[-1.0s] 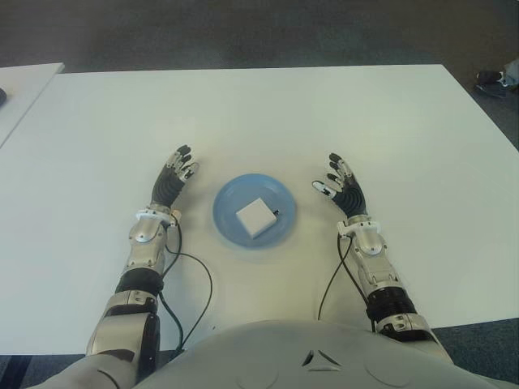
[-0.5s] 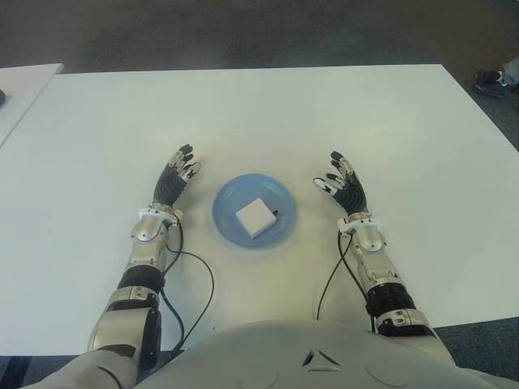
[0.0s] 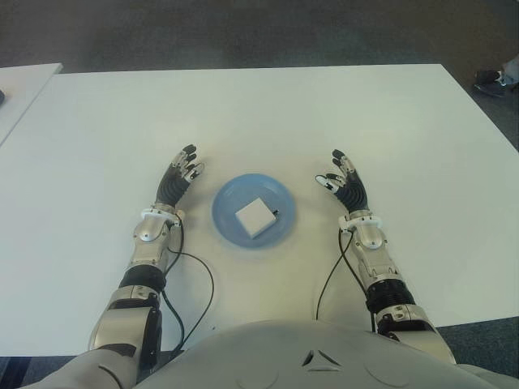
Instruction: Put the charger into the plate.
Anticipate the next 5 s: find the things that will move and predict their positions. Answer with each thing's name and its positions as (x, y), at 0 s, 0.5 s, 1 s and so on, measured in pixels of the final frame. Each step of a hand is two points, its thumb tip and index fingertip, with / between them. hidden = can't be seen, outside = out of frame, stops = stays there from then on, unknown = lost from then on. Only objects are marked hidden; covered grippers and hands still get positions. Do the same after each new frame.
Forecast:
left robot hand: (203, 165)/(194, 148) (205, 166)/(197, 148) (207, 167)/(200, 149) (209, 169)/(203, 150) (211, 170)/(206, 151) (212, 170)/(207, 151) (212, 170)/(207, 151) (210, 167)/(203, 150) (206, 163)/(194, 148) (205, 162)/(190, 148) (205, 163)/(190, 148)
right robot hand: (316, 177)/(333, 152) (318, 173)/(334, 150) (319, 171)/(335, 148) (321, 169)/(337, 147) (323, 169)/(338, 147) (323, 169)/(338, 147) (322, 169)/(337, 147) (320, 170)/(337, 147) stops

